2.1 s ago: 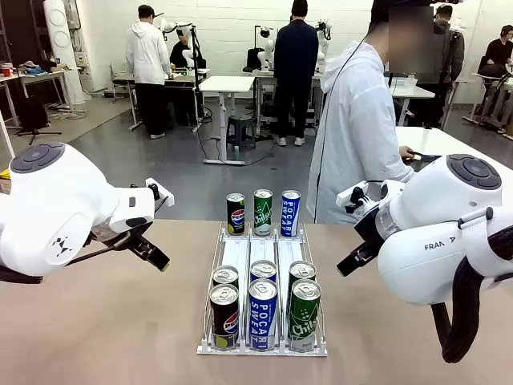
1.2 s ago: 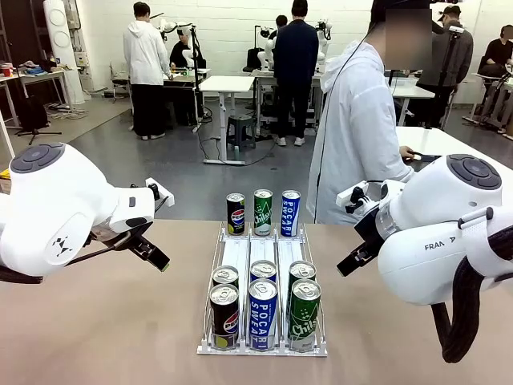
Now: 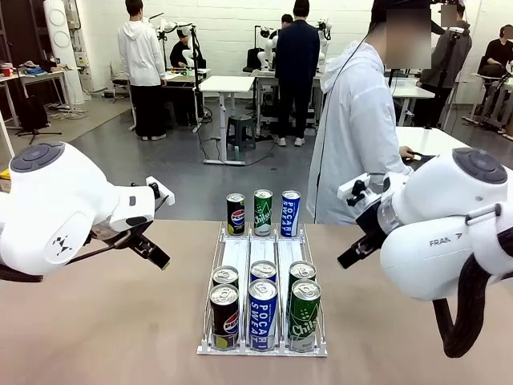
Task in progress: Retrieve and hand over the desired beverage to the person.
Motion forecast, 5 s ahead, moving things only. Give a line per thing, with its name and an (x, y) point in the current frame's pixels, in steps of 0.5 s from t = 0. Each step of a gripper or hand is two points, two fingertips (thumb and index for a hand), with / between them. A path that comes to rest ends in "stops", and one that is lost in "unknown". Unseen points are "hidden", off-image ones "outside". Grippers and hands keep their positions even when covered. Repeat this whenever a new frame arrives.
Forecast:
black serving tray: (443, 173) (443, 173) (443, 173) (443, 173) (443, 173) (439, 171) (428, 164) (418, 157) (386, 157) (344, 155) (301, 154)
left gripper: (168, 261)/(163, 267) (164, 181)/(159, 186) (163, 145)/(156, 151) (158, 142)/(151, 147) (83, 103)/(71, 117) (27, 73)/(11, 94) (26, 71)/(9, 93) stops
right gripper: (339, 261)/(344, 267) (360, 190)/(366, 196) (367, 171)/(374, 178) (387, 174)/(393, 181) outside outside outside outside outside outside outside
hand on the left: (459, 185)/(464, 191) (460, 185)/(464, 191) (459, 185)/(459, 192) (462, 188)/(455, 193) (460, 188)/(452, 193) (450, 183)/(443, 190) (432, 175)/(425, 181) (414, 166)/(406, 172) (362, 160)/(356, 167) (308, 152)/(302, 160) (253, 144)/(249, 153)
hand on the right: (412, 151)/(413, 157) (412, 151)/(413, 157) (412, 151)/(413, 157) (411, 150)/(412, 156) (412, 151)/(409, 156) (413, 150)/(407, 154) (414, 144)/(407, 148) (415, 138)/(407, 143) (404, 141)/(397, 147) (376, 144)/(371, 151) (349, 147)/(345, 155)

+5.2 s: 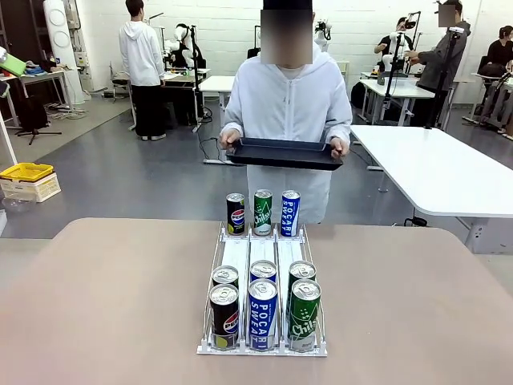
black serving tray: (285, 154) (271, 155) (266, 153) (260, 152) (256, 158) (256, 154) (261, 156) (262, 157) (260, 158) stops
green Chilsung can: (263, 213) (263, 213) (263, 213) (263, 213) (263, 213) (263, 213) (263, 213) (263, 213) (263, 213) (263, 213) (263, 193)
hand on the left: (231, 141)/(228, 150) (219, 140)/(217, 149) (207, 138)/(207, 148) (194, 139)/(195, 150) (188, 145)/(188, 157) (193, 140)/(193, 152) (204, 144)/(203, 155) (208, 147)/(207, 157) (207, 149)/(207, 158) stops
hand on the right: (338, 148)/(335, 156) (336, 150)/(332, 160) (334, 146)/(328, 155) (328, 143)/(323, 153) (323, 148)/(318, 158) (320, 144)/(316, 154) (321, 148)/(317, 157) (309, 151)/(316, 160) (276, 172)/(291, 183) (261, 188)/(270, 201) (261, 170)/(267, 183)

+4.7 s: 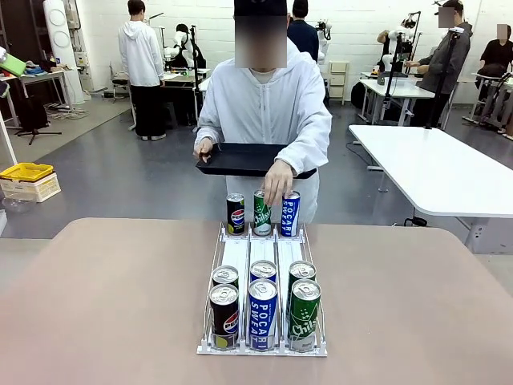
green Chilsung can: (263, 213) (263, 178) (266, 139) (268, 130) (265, 168) (263, 203) (263, 211) stops
right gripper: outside outside outside outside outside outside outside outside outside (362, 227)/(414, 232) (343, 231)/(395, 238)
hand on the right: (262, 190)/(267, 204) (262, 155)/(268, 167) (269, 114)/(272, 124) (271, 105)/(274, 115) (265, 144)/(271, 157) (262, 180)/(268, 193) (283, 175)/(286, 188) (310, 161)/(311, 172) (317, 160)/(315, 170) (316, 160)/(314, 170) (318, 155)/(317, 167)

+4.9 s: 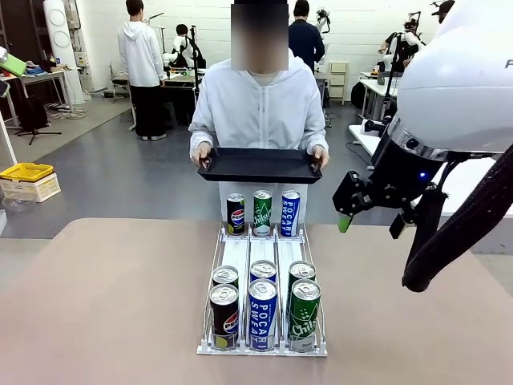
black serving tray: (260, 165) (268, 164) stops
right gripper: (342, 231)/(394, 237) (345, 232)/(398, 239) (335, 241)/(388, 245) (302, 274)/(355, 271) (287, 283)/(339, 285) (287, 293)/(338, 295) (288, 299)/(338, 300) (285, 301)/(336, 303) (286, 305)/(333, 307) (295, 307)/(323, 310) (296, 307)/(323, 310)
hand on the left: (204, 156)/(204, 167) (216, 153)/(212, 163) stops

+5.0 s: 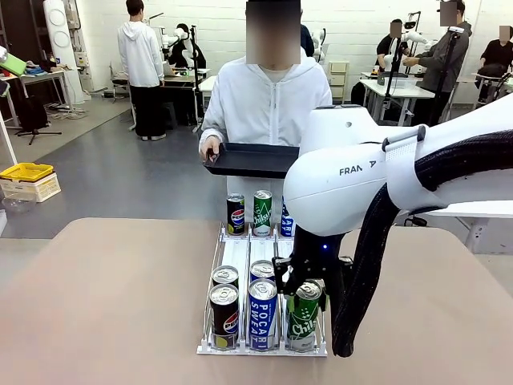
black serving tray: (268, 162) (268, 161) (269, 157) (268, 156) (264, 174) (262, 202) (258, 208) (256, 206) (259, 207) (263, 208) (264, 208)
green Chilsung can: (305, 316) (307, 283) (302, 174) (302, 140) (299, 144) (298, 144) (298, 144) (298, 144) (298, 144) (300, 147) (300, 157)
green Chilsung can: (301, 294) (303, 312) stops
right gripper: (296, 307)/(323, 310) (292, 278)/(327, 280) (286, 171)/(330, 169) (288, 129)/(327, 131) (285, 129)/(321, 134) (284, 130)/(320, 134) (284, 130)/(320, 134) (284, 130)/(320, 134) (284, 130)/(320, 134) (286, 134)/(322, 138) (286, 143)/(321, 148)
hand on the left: (216, 152)/(212, 161) (217, 151)/(212, 161) (220, 145)/(215, 155) (215, 139)/(209, 153) (200, 154)/(192, 169) (189, 179)/(181, 198) (183, 188)/(174, 209) (182, 187)/(173, 208) (185, 186)/(176, 207) (189, 184)/(180, 205) (189, 184)/(181, 204)
hand on the right: (319, 150)/(323, 165) (319, 149)/(323, 165) (324, 146)/(325, 159) (331, 143)/(330, 158) (339, 154)/(336, 177) (347, 174)/(343, 206) (343, 178)/(339, 211) (341, 176)/(338, 209) (347, 178)/(342, 211) (353, 179)/(347, 212) (354, 179)/(349, 213)

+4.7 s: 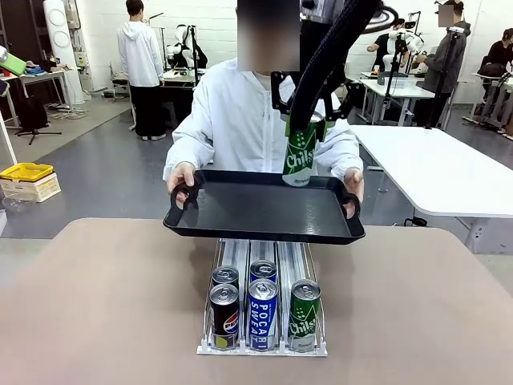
black serving tray: (265, 208) (264, 208) (263, 208) (262, 209) (262, 208) (261, 207) (259, 190) (257, 166) (257, 155) (257, 160) (259, 164)
green Chilsung can: (301, 149) (299, 163) (297, 176) (295, 190) (295, 191) (295, 190) (292, 173) (288, 149) (282, 139) (279, 146) (281, 151)
right gripper: (287, 136)/(323, 140) (285, 149)/(320, 153) (284, 162)/(316, 165) (282, 175)/(313, 178) (277, 174)/(316, 178) (274, 170)/(320, 173) (290, 145)/(343, 149) (323, 141)/(384, 144) (350, 178)/(411, 182) (352, 183)/(414, 188) (361, 170)/(421, 174)
hand on the left: (191, 184)/(181, 205) (188, 184)/(181, 204) (186, 185)/(181, 203) (184, 186)/(181, 203) (182, 187)/(181, 203) (181, 186)/(181, 202) (181, 170)/(183, 185) (186, 146)/(188, 161) (195, 137)/(196, 150) (200, 146)/(200, 158) (202, 151)/(203, 162)
hand on the right: (355, 179)/(350, 213) (354, 179)/(348, 213) (353, 179)/(347, 213) (352, 180)/(345, 213) (350, 181)/(344, 213) (347, 180)/(343, 211) (343, 166)/(339, 194) (334, 148)/(331, 168) (323, 141)/(320, 156) (314, 150)/(314, 163) (315, 155)/(316, 167)

